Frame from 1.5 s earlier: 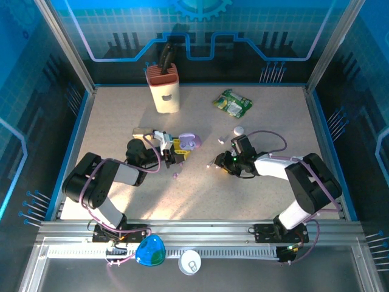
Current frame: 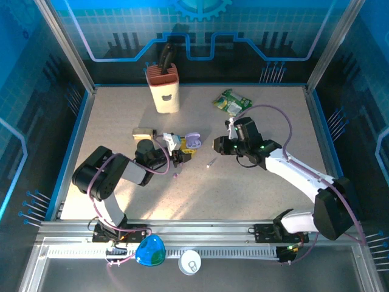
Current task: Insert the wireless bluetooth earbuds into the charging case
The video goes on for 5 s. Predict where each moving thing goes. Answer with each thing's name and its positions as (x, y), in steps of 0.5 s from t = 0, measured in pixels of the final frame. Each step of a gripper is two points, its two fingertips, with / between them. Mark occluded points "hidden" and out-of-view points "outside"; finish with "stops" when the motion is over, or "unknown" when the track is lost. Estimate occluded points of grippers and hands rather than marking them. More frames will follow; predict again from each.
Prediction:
lavender charging case: (193, 141) (195, 142) (196, 142) (196, 142) (196, 142) (197, 143) (197, 143) (197, 141) (200, 139) (210, 143) (223, 151)
robot's left gripper: (194, 143)/(196, 149) (198, 143)/(200, 150) (198, 144)/(201, 151) (198, 145)/(201, 151) (198, 145)/(201, 151) (198, 144)/(201, 151) (198, 144)/(200, 150) (198, 141)/(201, 147) (200, 138)/(203, 145) (199, 134)/(204, 149) (195, 134)/(205, 151)
robot's right gripper: (215, 144)/(218, 144) (198, 141)/(202, 140) (195, 145)/(199, 144) (194, 145)/(198, 144) (192, 145)/(198, 143) (199, 140)/(206, 138) (198, 133)/(205, 132) (204, 136)/(215, 136) (199, 138)/(204, 142) (207, 140)/(208, 142) (244, 161)/(247, 164)

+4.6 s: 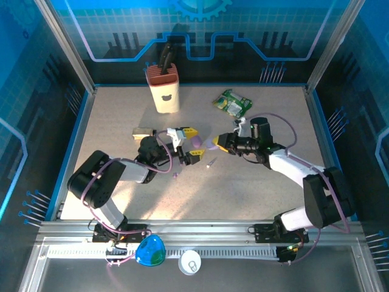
lavender charging case: (212, 144) (226, 153) (239, 163) (250, 170) (250, 170) (250, 170) (250, 170) (250, 170) hidden hidden (250, 170)
robot's left gripper: (198, 133)/(205, 150) (195, 132)/(205, 148) (191, 128)/(207, 138) (156, 135)/(173, 132) (146, 142)/(162, 136) (145, 140)/(162, 135) (145, 140)/(162, 136) (146, 140)/(163, 135) (146, 140)/(163, 135) (145, 142)/(162, 138) (160, 134)/(174, 141)
robot's right gripper: (214, 142)/(217, 144) (248, 166)/(251, 168) (246, 159)/(259, 165) (205, 148)/(221, 143) (187, 145)/(200, 139) (192, 148)/(202, 143) (185, 143)/(199, 139) (181, 143)/(192, 138) (183, 145)/(193, 140) (186, 146)/(192, 142) (194, 140)/(197, 134)

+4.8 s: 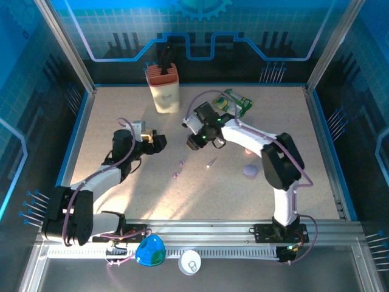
pink-purple charging case: hidden (197, 146) (193, 152) stops
robot's left gripper: (149, 137)/(165, 137) (180, 143)/(187, 160) (191, 152)/(191, 165) (192, 155)/(192, 163) (192, 155)/(192, 162) (192, 155)/(192, 161) (192, 153)/(192, 161) (193, 152)/(193, 164) (194, 153)/(193, 163) (193, 152)/(193, 164) (193, 149)/(193, 162)
robot's right gripper: (190, 145)/(195, 140) (197, 152)/(198, 146) (194, 163)/(194, 156) stops

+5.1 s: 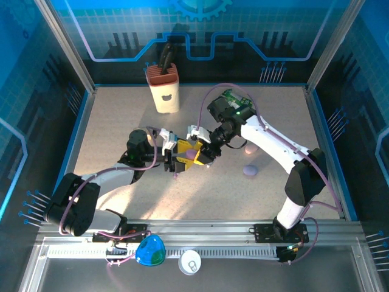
pink-purple charging case: (191, 154) (192, 153) (193, 152) (194, 152) (194, 151) (194, 151) (193, 149) (193, 148) (194, 144) stops
robot's right gripper: (196, 162)/(195, 155) (196, 161)/(196, 154) (197, 159)/(198, 146) (198, 149)/(202, 136) (198, 144)/(202, 132) (198, 148)/(202, 134) (198, 147)/(200, 136) (197, 144)/(197, 143) (197, 139)/(197, 139) stops

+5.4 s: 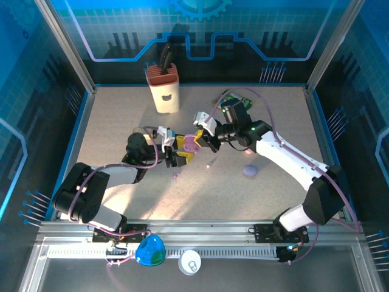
pink-purple charging case: (191, 144) (191, 144) (191, 143) (179, 127) (170, 120) stops
pink-purple earbud: hidden hidden (181, 164) (181, 164) (181, 164) (181, 164) (181, 164) hidden (185, 169) stops
robot's left gripper: (192, 143)/(194, 154) (193, 145)/(194, 154) (193, 145)/(194, 152) (181, 130)/(183, 136) (172, 123)/(175, 128) stops
robot's right gripper: (195, 140)/(195, 139) (194, 140)/(194, 139) (192, 142)/(196, 130) (209, 131)/(217, 124) (189, 147)/(197, 146) (172, 153)/(179, 151) (172, 162)/(179, 159) (178, 169)/(185, 166) (181, 167)/(187, 164) (180, 168)/(186, 166) (182, 169)/(185, 168)

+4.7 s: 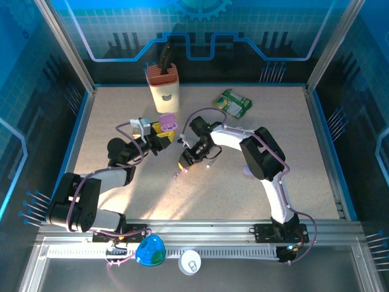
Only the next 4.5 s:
pink-purple charging case: (168, 122) (168, 122) (168, 122) (168, 122) (168, 123) (169, 124) (172, 126) (176, 125) stops
robot's left gripper: (170, 125)/(174, 131) (170, 125)/(174, 131) (170, 125)/(174, 131) (170, 125)/(174, 131) (170, 126)/(174, 132) (170, 126)/(174, 132) (172, 128)/(175, 133) (179, 128)/(182, 134) (180, 126)/(183, 131) (182, 130)/(185, 136)
robot's right gripper: (181, 168)/(185, 166) (182, 169)/(186, 168) (184, 170)/(186, 169) (182, 169)/(185, 168) (187, 166)/(188, 165) (210, 146)/(212, 145) (219, 146)/(221, 146) (223, 144)/(225, 144) (222, 149)/(224, 149) (202, 141)/(203, 140)

